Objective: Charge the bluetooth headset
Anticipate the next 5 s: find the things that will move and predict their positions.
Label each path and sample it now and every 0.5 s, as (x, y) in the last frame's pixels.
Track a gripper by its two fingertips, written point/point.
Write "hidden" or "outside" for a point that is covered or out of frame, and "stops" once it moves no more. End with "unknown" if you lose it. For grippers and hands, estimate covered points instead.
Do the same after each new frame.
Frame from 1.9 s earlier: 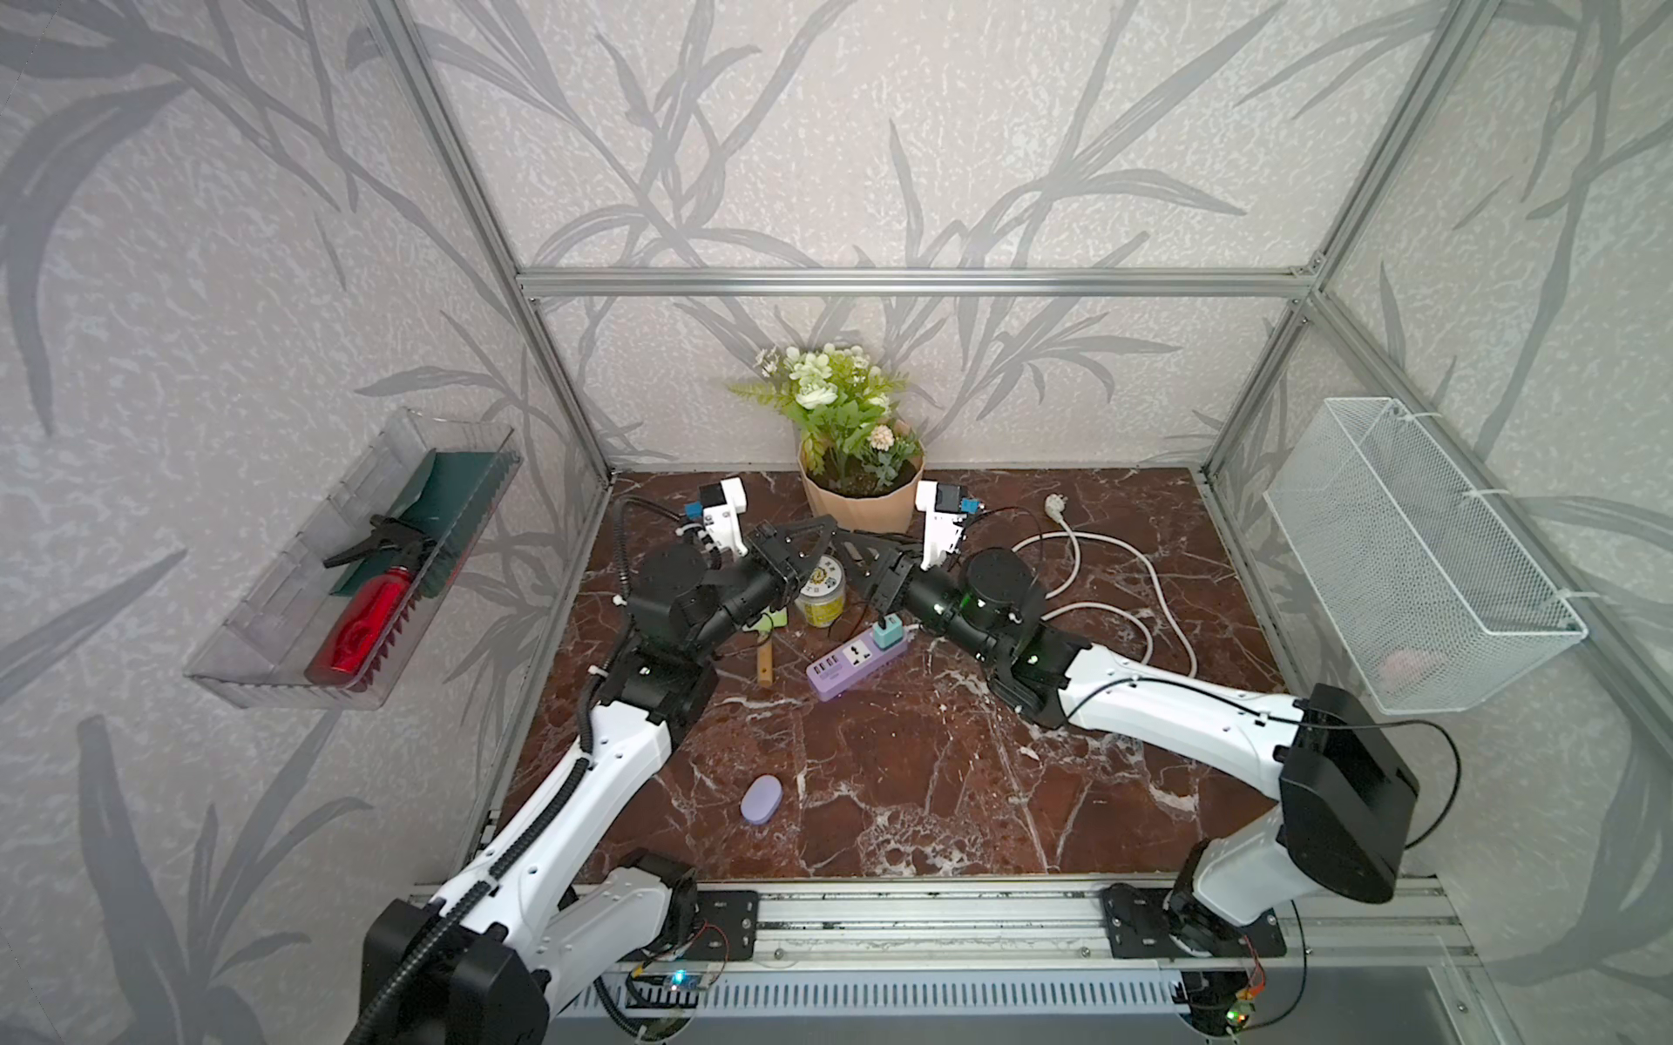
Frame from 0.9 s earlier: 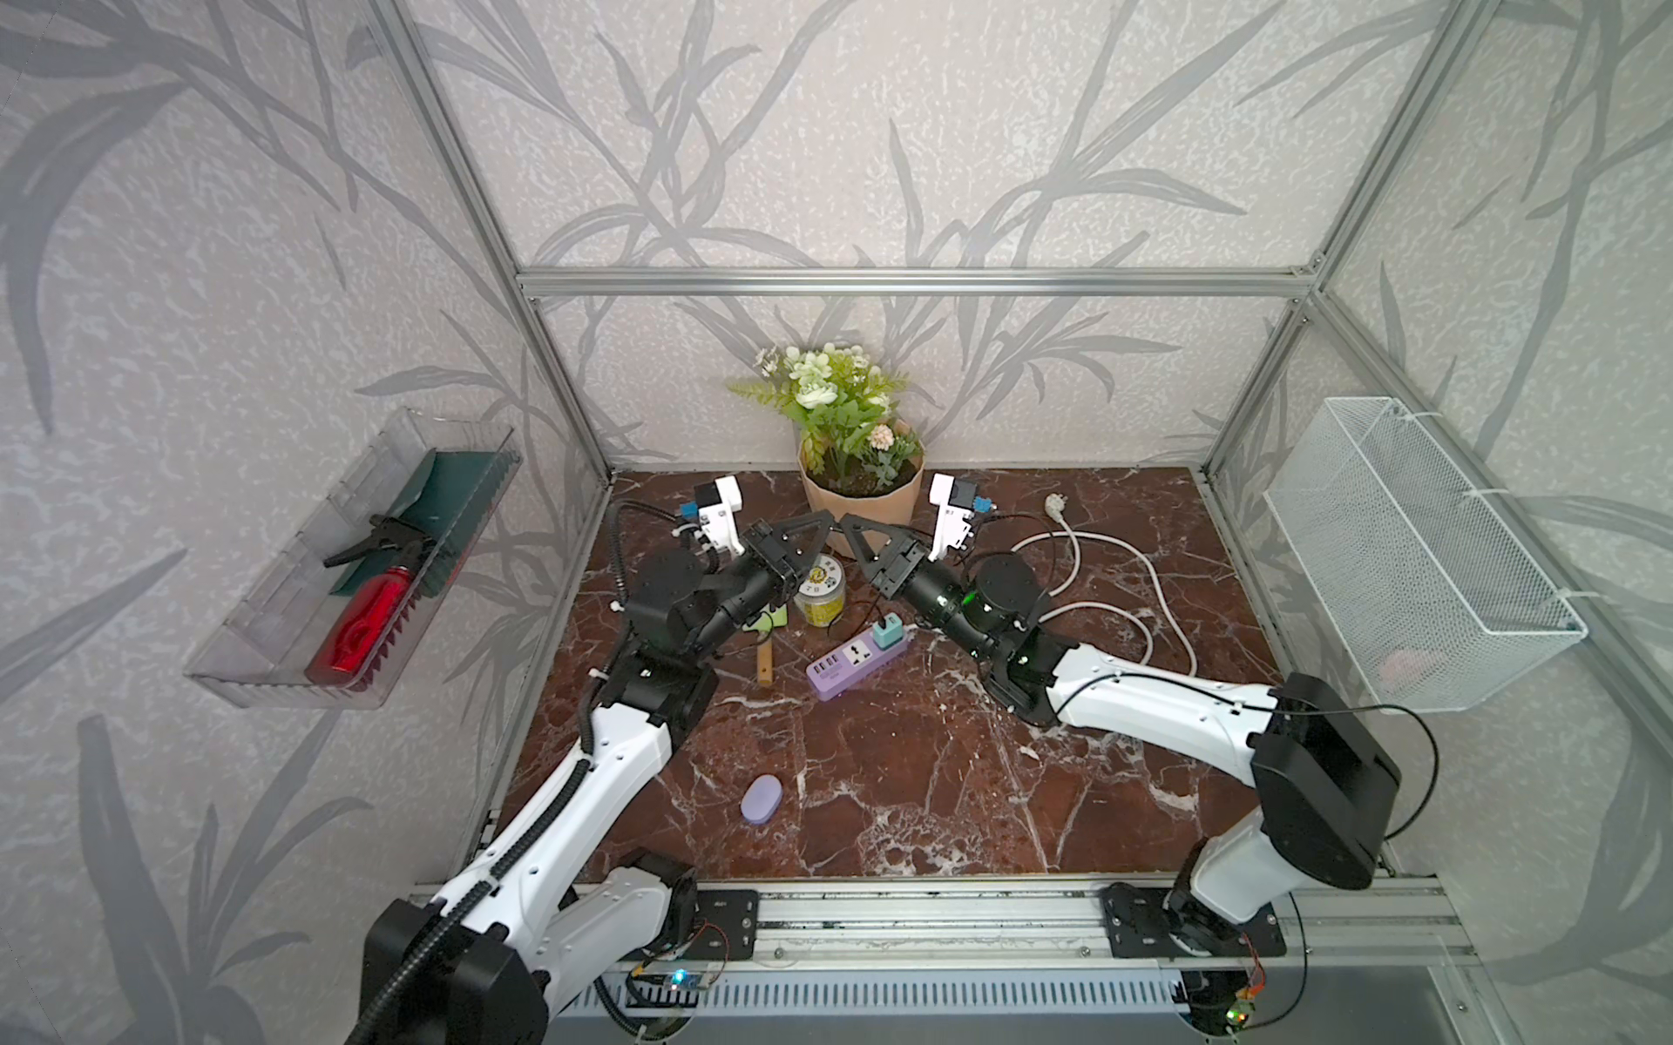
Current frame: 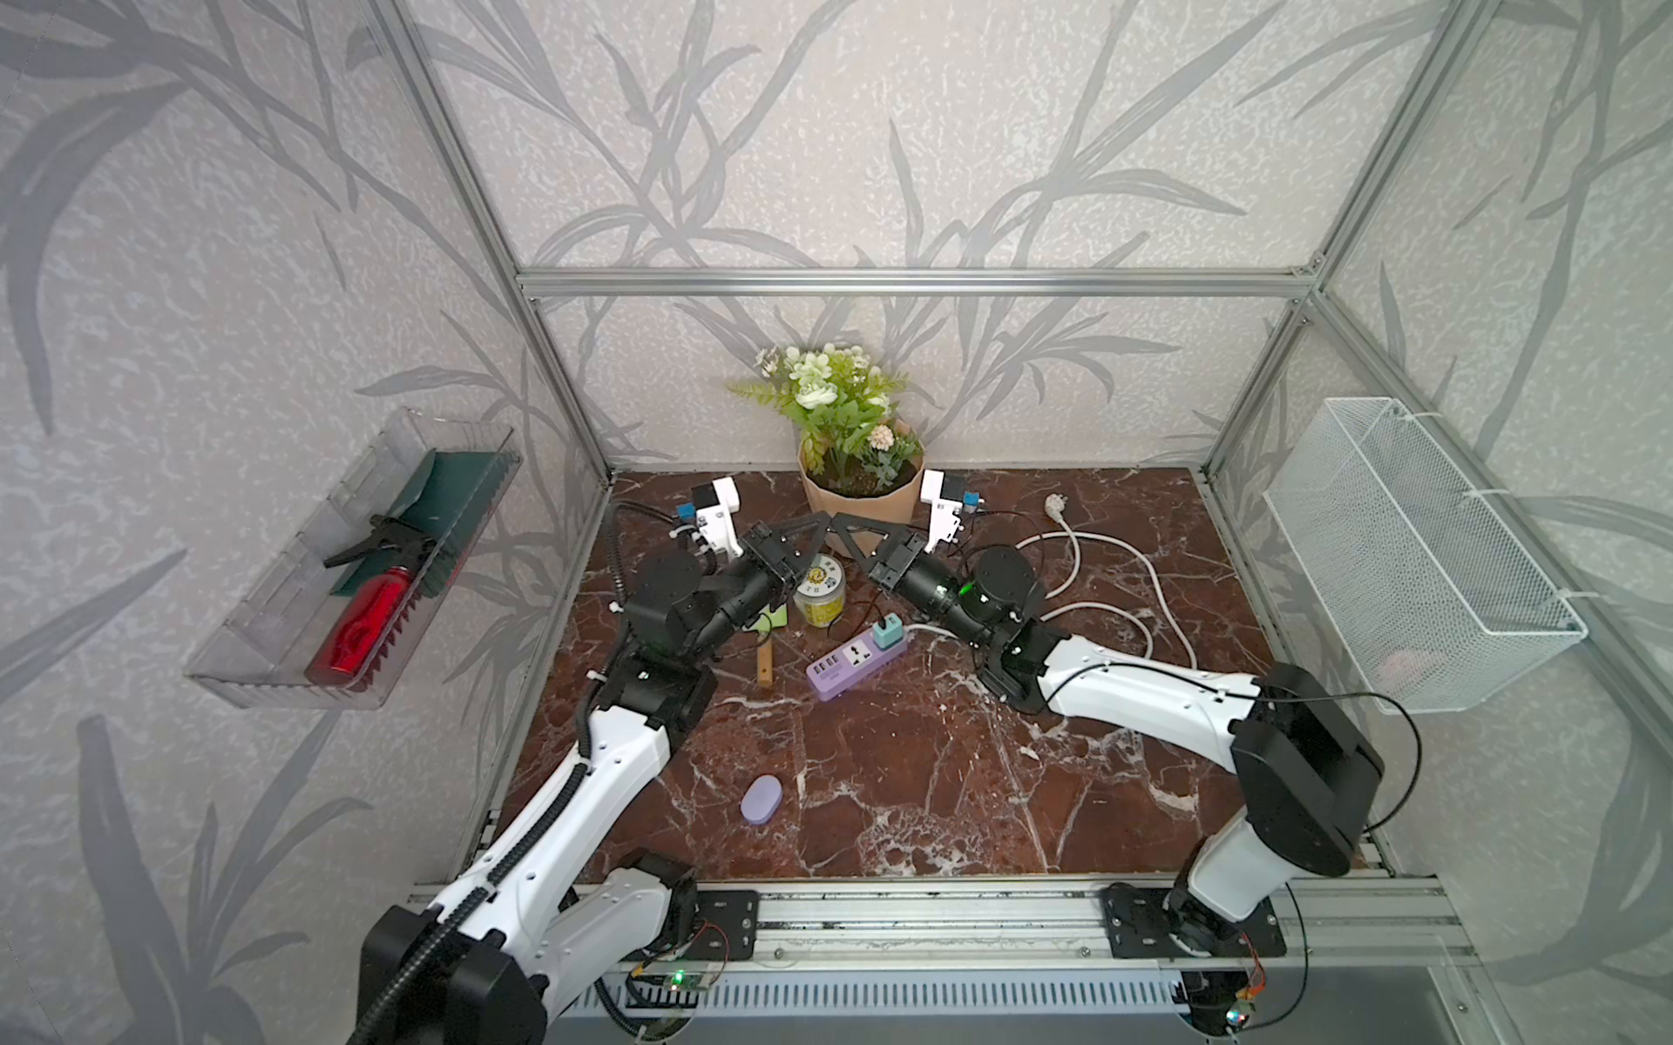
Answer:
purple earbud case: (761, 799) (761, 799) (761, 799) (761, 799) (761, 799) (761, 799) (761, 799) hidden hidden (787, 776) (796, 770)
black charging cable: (863, 570) (879, 570) (902, 593) (911, 600) stops
robot's left gripper: (827, 518)/(827, 518) (795, 557)/(809, 536) (762, 710)/(795, 682) (755, 799)/(767, 790) (745, 772)/(745, 771) (756, 770)/(756, 770) (835, 744)/(835, 744) (791, 789)/(791, 789) (761, 827)/(761, 827) (735, 807)/(736, 806) (800, 731)/(800, 731)
robot's right gripper: (833, 516)/(833, 517) (868, 516)/(869, 517) (929, 599)/(931, 599) (945, 648)/(948, 648) (947, 660)/(950, 660) (971, 657)/(973, 657) stops

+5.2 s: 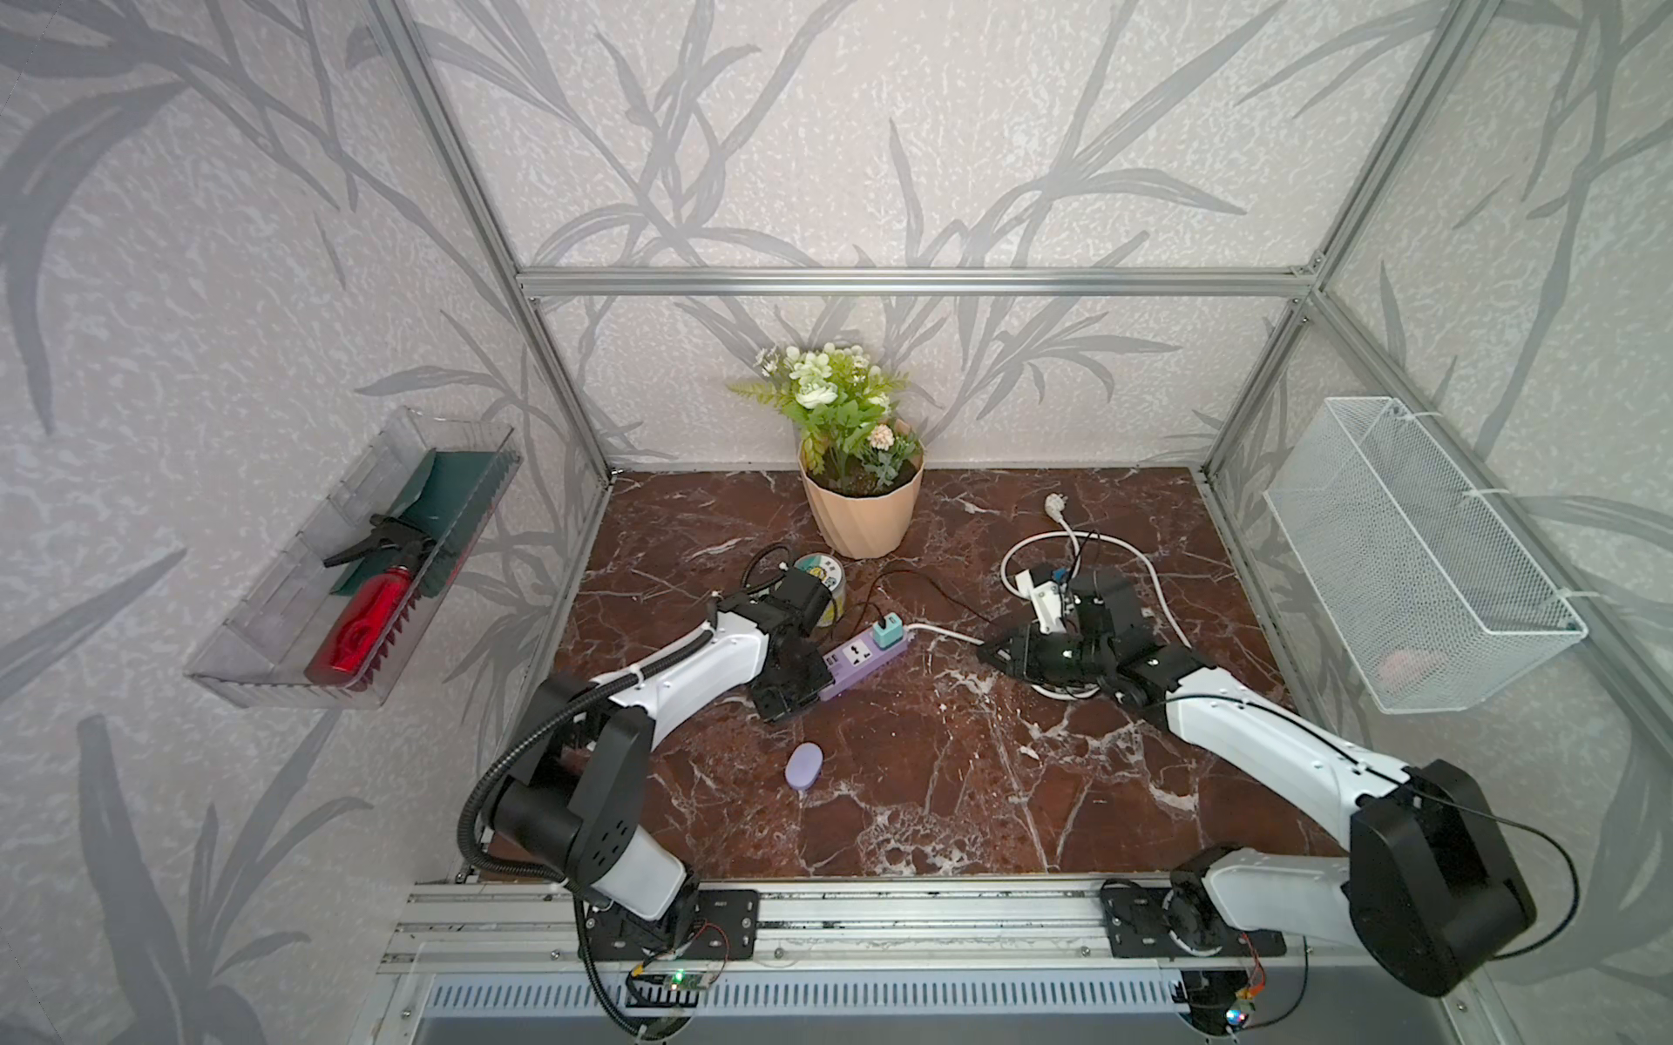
purple earbud case: (803, 765) (803, 765) (808, 767) (817, 768) (824, 762) (846, 722) (875, 653) (891, 636) stops
robot's left gripper: (809, 707)/(809, 707) (780, 767)/(809, 749) (797, 767)/(832, 746) (805, 770)/(836, 753) (814, 765)/(839, 753) (843, 719)/(865, 708) (869, 642)/(886, 629) (887, 621)/(901, 608) stops
robot's right gripper: (976, 648)/(978, 649) (976, 650)/(978, 650) (976, 651)/(978, 651) (976, 651)/(978, 651) (976, 651)/(978, 652) (959, 657)/(961, 657) (929, 628)/(931, 628) (907, 607)/(908, 607) stops

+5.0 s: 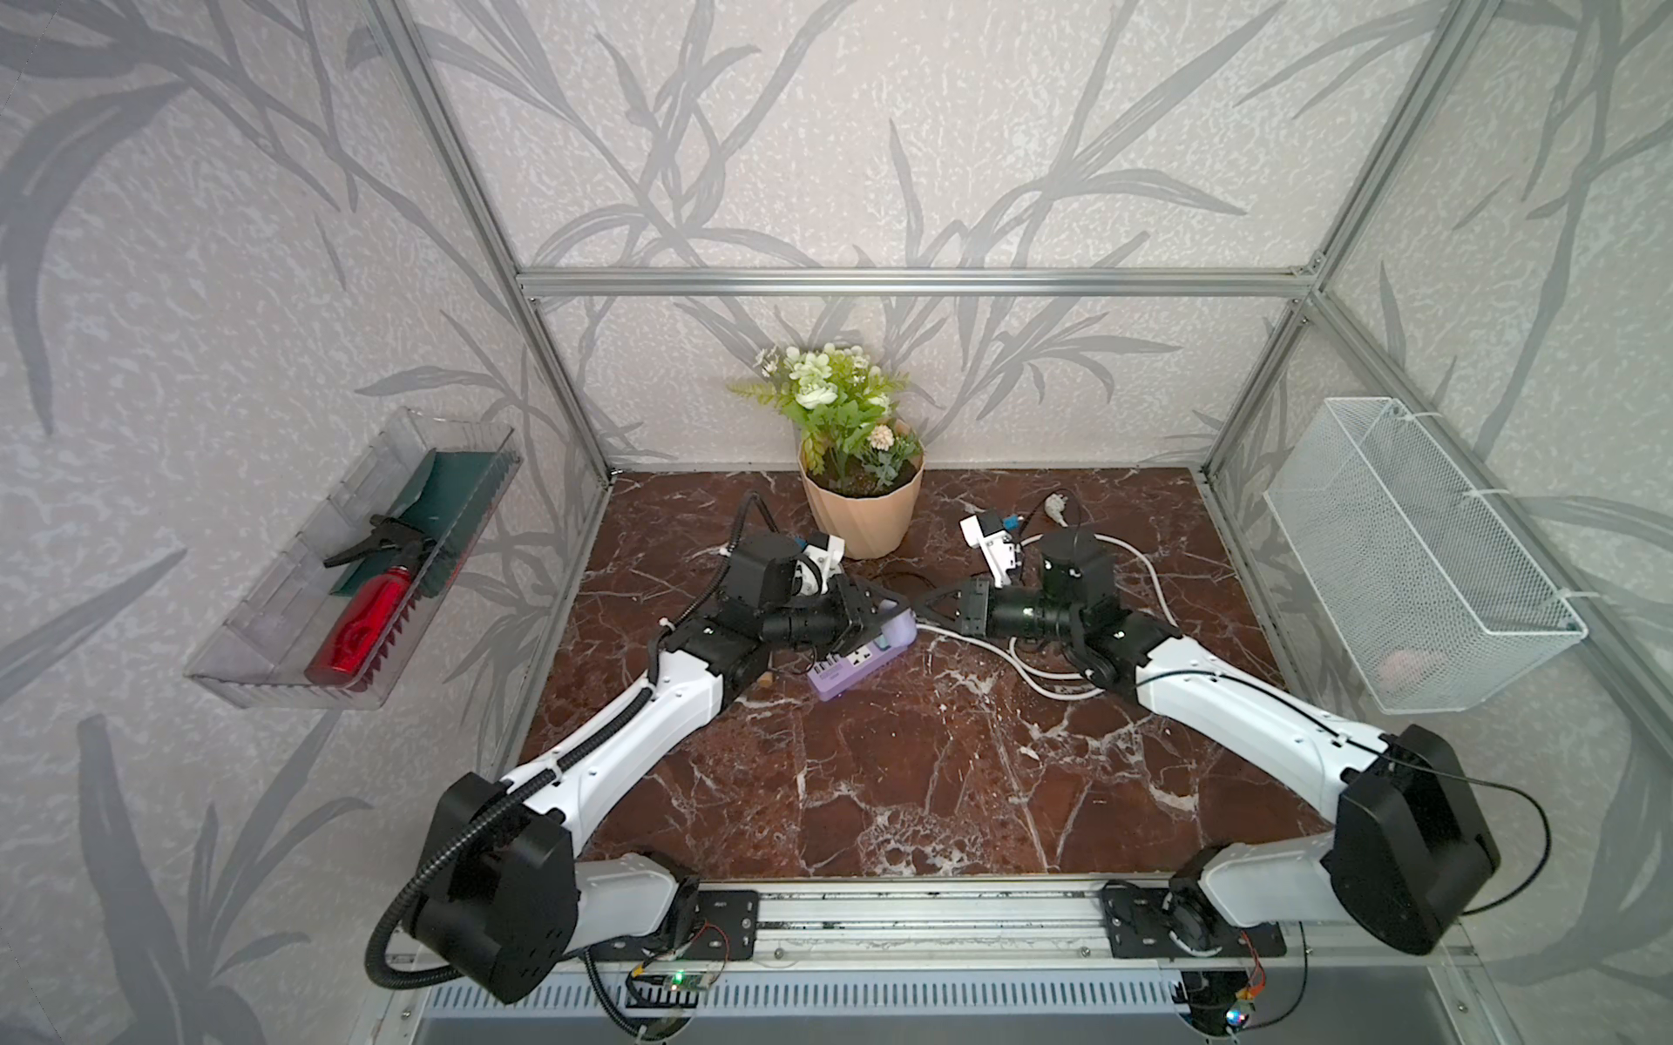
robot's left gripper: (893, 620)/(906, 606) (892, 619)/(905, 605) (892, 618)/(904, 603) (891, 621)/(903, 606) (885, 624)/(898, 609) (882, 621)/(894, 605) (881, 615)/(893, 599) (863, 631)/(876, 615) (858, 619)/(871, 603) (874, 618)/(886, 603) (875, 622)/(888, 607)
robot's right gripper: (910, 602)/(911, 602) (910, 602)/(911, 602) (907, 600)/(909, 600) (904, 605)/(906, 605) (895, 608)/(897, 608) (893, 605)/(895, 605) (891, 597)/(893, 598) (871, 613)/(873, 614) (861, 612)/(873, 617) (884, 598)/(896, 603) (891, 596)/(898, 599)

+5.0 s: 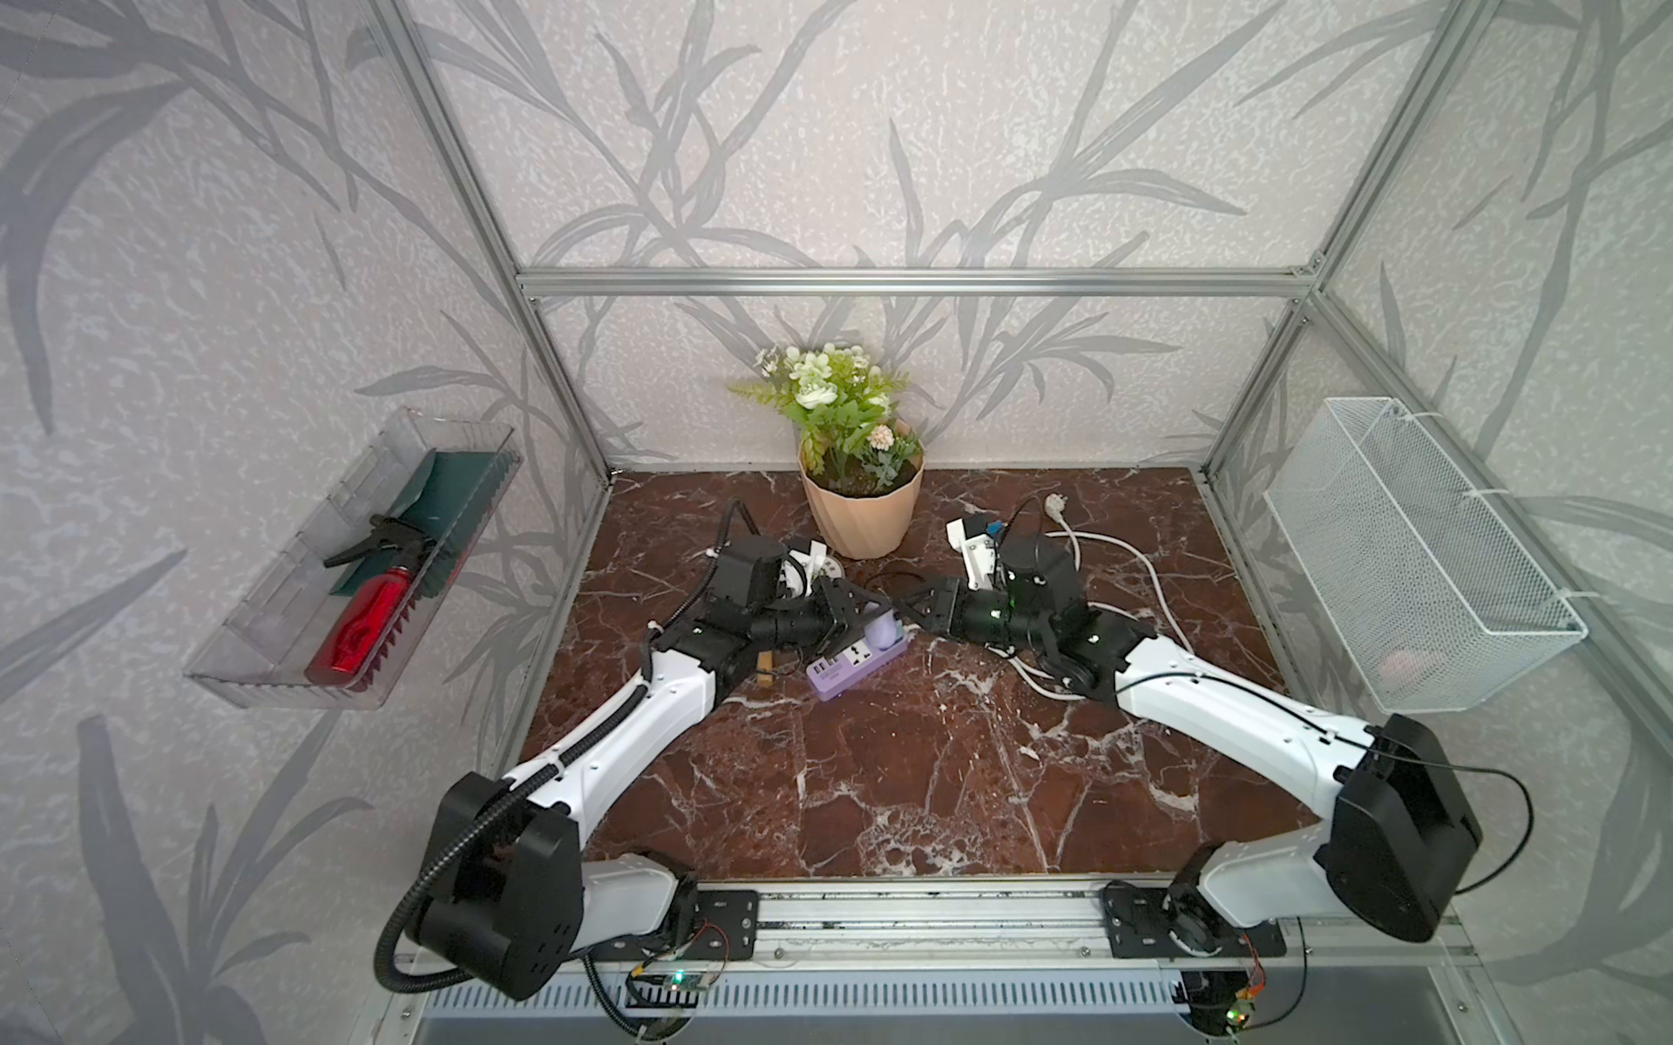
purple earbud case: (881, 630) (877, 630) (871, 630) (865, 630) (855, 632) (841, 637) (830, 634) (823, 631) (824, 629) (830, 618) (843, 601)
robot's left gripper: (875, 622)/(887, 607) (874, 622)/(886, 607) (868, 624)/(881, 609) (863, 625)/(876, 608) (854, 621)/(866, 603) (836, 637)/(849, 619) (826, 630)/(839, 611) (821, 629)/(834, 610) (820, 625)/(833, 606) (829, 612)/(840, 594) (839, 589)/(852, 575)
robot's right gripper: (891, 596)/(898, 599) (895, 603)/(897, 604) (885, 603)/(886, 604) (877, 605)/(879, 605) (867, 600)/(868, 601) (848, 617)/(850, 617) (838, 610)/(840, 611) (831, 609)/(832, 610) (828, 606)/(830, 607) (827, 612)/(839, 617) (846, 665)/(862, 667)

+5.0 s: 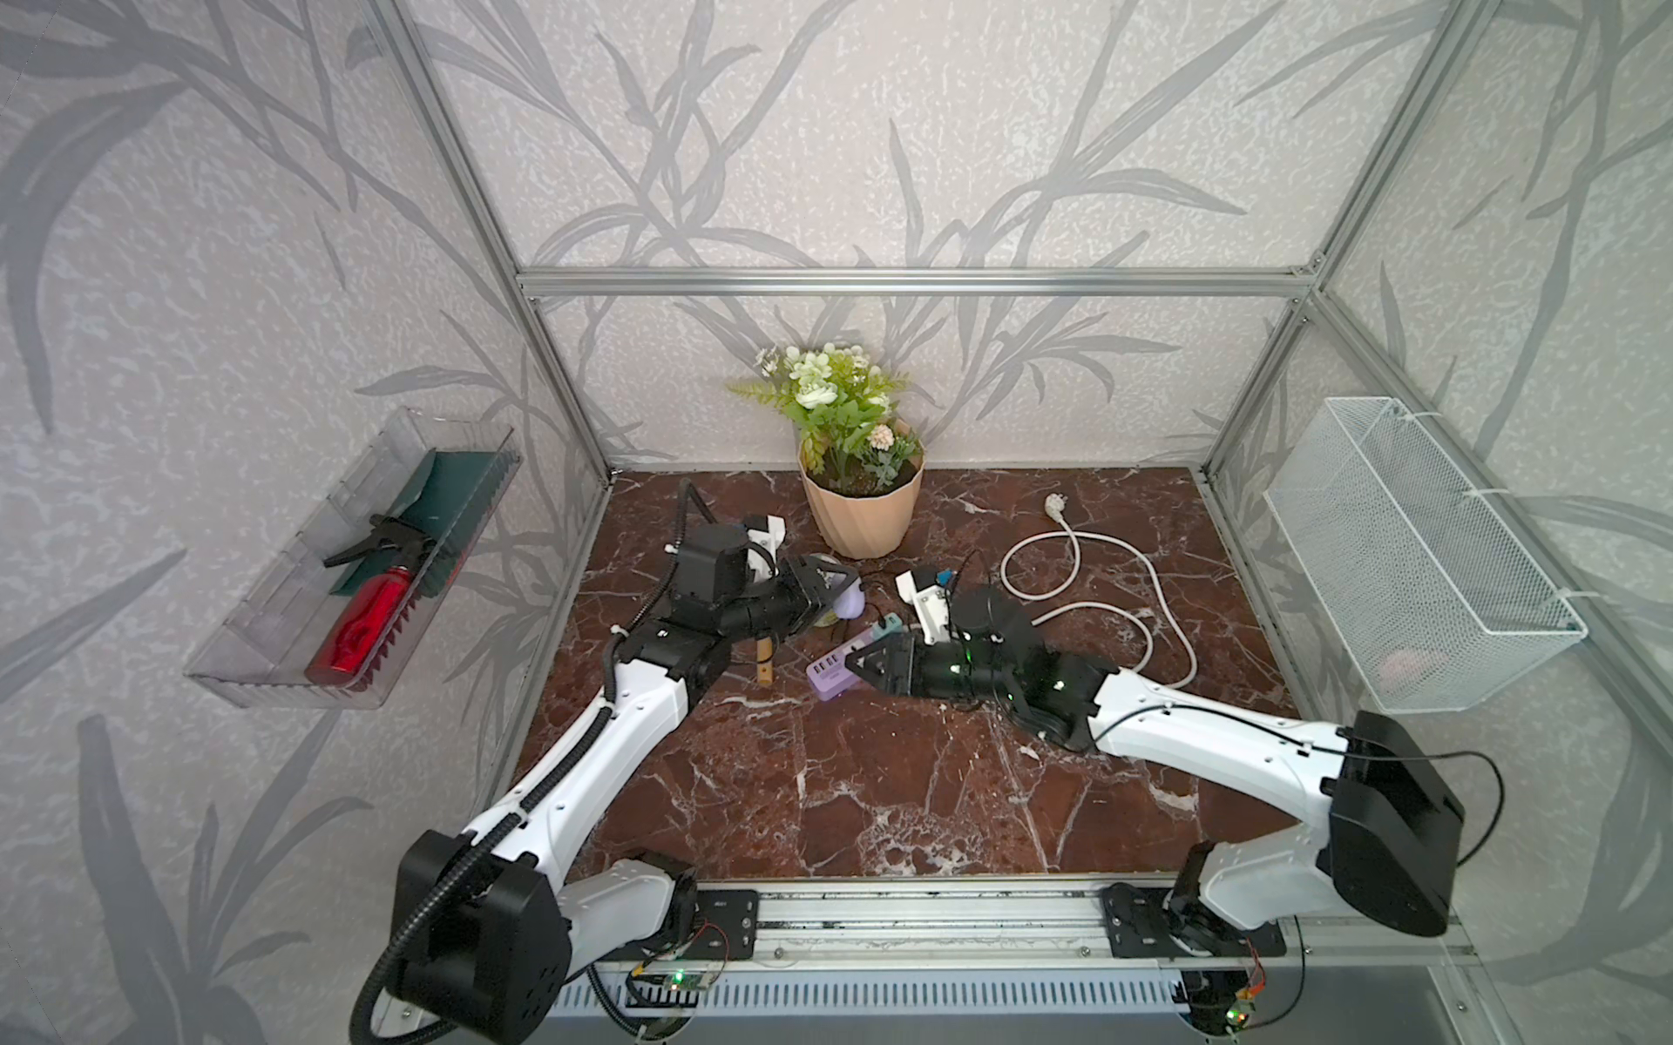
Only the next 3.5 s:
purple earbud case: (844, 598) (816, 657) (774, 757) (774, 751) stops
black charging cable: (884, 590) (890, 616) (898, 666) stops
robot's left gripper: (840, 589)/(853, 575) (809, 641)/(827, 628) (764, 754)/(788, 743) (766, 743)/(790, 733) (746, 744)/(805, 717) (670, 622)/(738, 597) (622, 643)/(686, 624) (651, 620)/(714, 607)
robot's right gripper: (841, 660)/(856, 662) (902, 667)/(911, 663) (936, 660)/(952, 660) (947, 666)/(967, 666) (955, 661)/(990, 664) (1048, 591)/(1116, 590) (1067, 613)/(1130, 602) (1081, 611)/(1144, 607)

